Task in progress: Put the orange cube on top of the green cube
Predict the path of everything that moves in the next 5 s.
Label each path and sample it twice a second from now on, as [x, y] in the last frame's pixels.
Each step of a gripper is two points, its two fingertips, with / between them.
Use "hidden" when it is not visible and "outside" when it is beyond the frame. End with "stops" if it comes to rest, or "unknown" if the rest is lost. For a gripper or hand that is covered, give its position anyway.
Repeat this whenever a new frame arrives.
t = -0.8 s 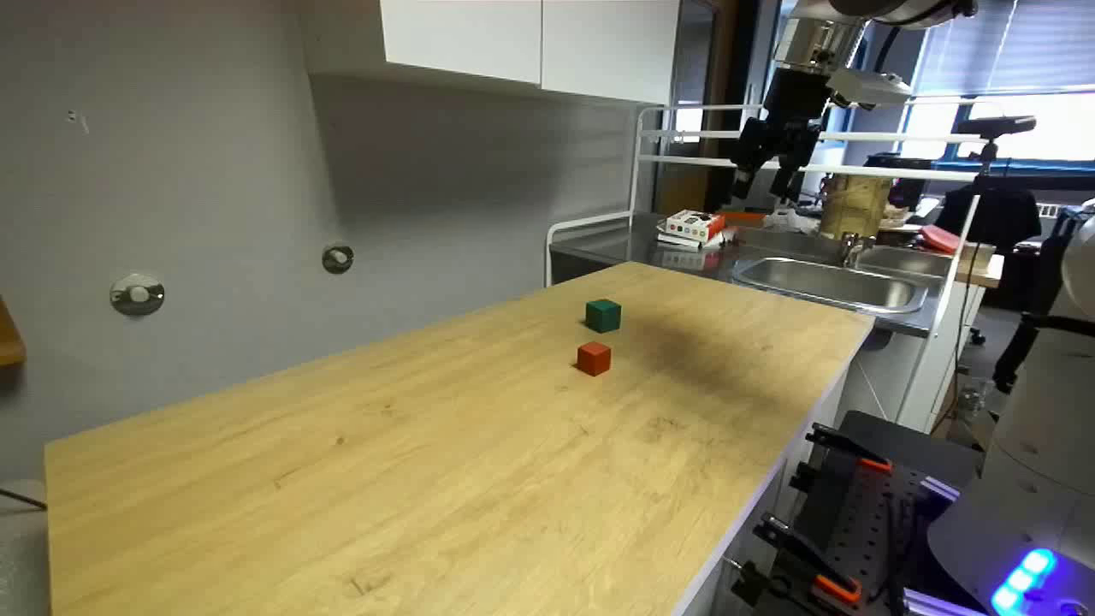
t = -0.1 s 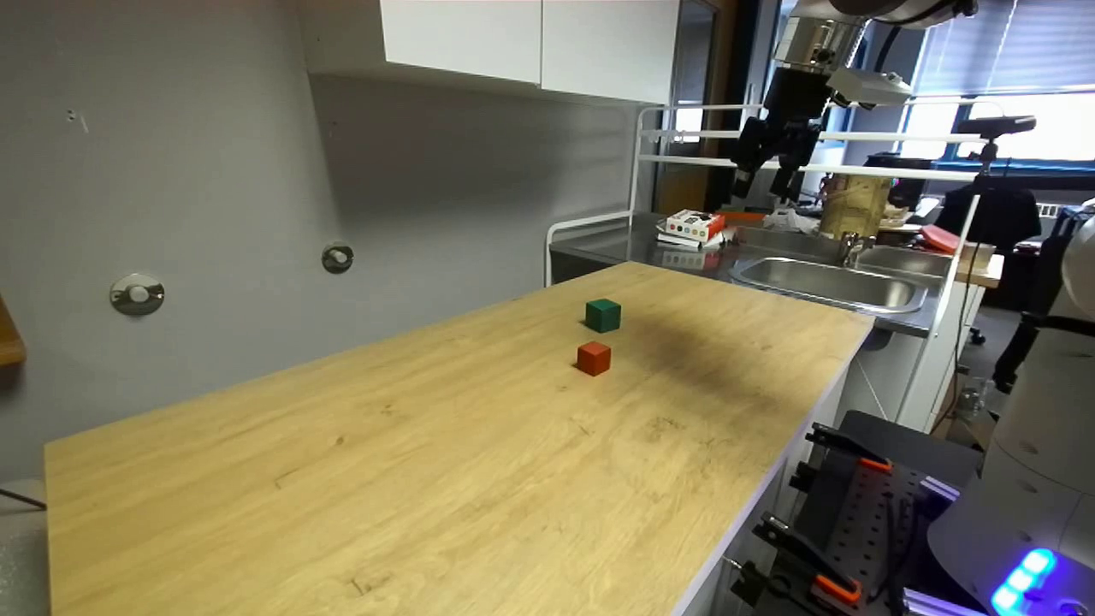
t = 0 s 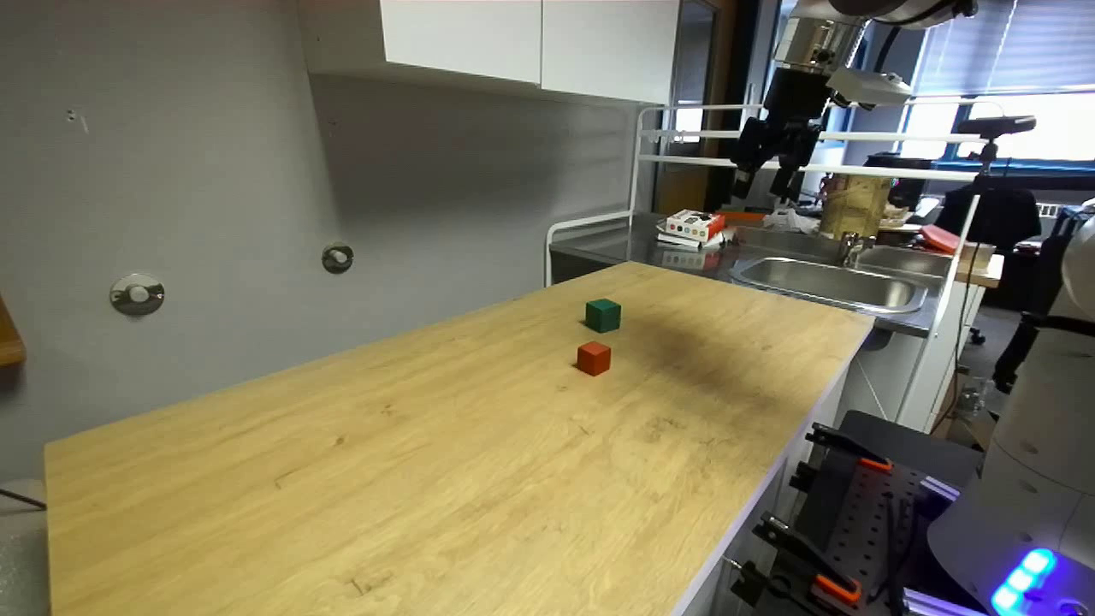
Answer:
orange cube: [594, 358] [594, 358] [594, 358] [594, 358] [594, 358] [594, 358] [586, 339] [585, 295] [592, 275] [600, 279] [604, 282]
gripper: [775, 195]/[740, 198] [757, 203]/[723, 207] [703, 245]/[672, 256] [665, 299]/[639, 317] [632, 329]/[606, 349] [609, 349]/[587, 366] [588, 345]/[575, 353] [584, 292]/[570, 298] [604, 265]/[589, 270] [611, 277]/[596, 282] [609, 289]/[594, 294]

